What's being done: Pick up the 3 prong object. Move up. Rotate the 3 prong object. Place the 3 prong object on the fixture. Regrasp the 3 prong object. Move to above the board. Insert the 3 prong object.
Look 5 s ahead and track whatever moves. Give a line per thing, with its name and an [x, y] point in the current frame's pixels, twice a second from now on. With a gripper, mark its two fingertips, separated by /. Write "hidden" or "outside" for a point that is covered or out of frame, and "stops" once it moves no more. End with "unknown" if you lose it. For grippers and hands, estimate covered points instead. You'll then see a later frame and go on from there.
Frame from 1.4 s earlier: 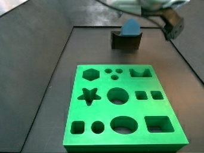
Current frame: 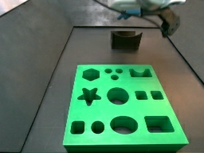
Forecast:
blue three-prong object: [130, 13] [126, 8] [123, 3] [116, 0] [103, 1] [100, 3] [103, 5] [113, 9] [118, 15] [116, 23] [114, 32]
gripper: [135, 11]/[126, 12] outside outside outside outside outside outside outside outside [126, 11]/[111, 8] [121, 29]/[110, 24]

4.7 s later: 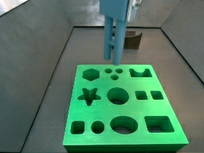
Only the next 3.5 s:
blue three-prong object: [115, 26] [113, 37] [113, 43] [114, 44] [115, 45] [114, 47] [113, 51] [113, 55]
gripper: [124, 19]/[111, 15] [119, 32]/[110, 27] [119, 40]/[109, 35] [118, 41]/[109, 36] [120, 41]/[111, 36] [119, 45]/[110, 39] [117, 51]/[108, 45] [118, 58]/[110, 52]

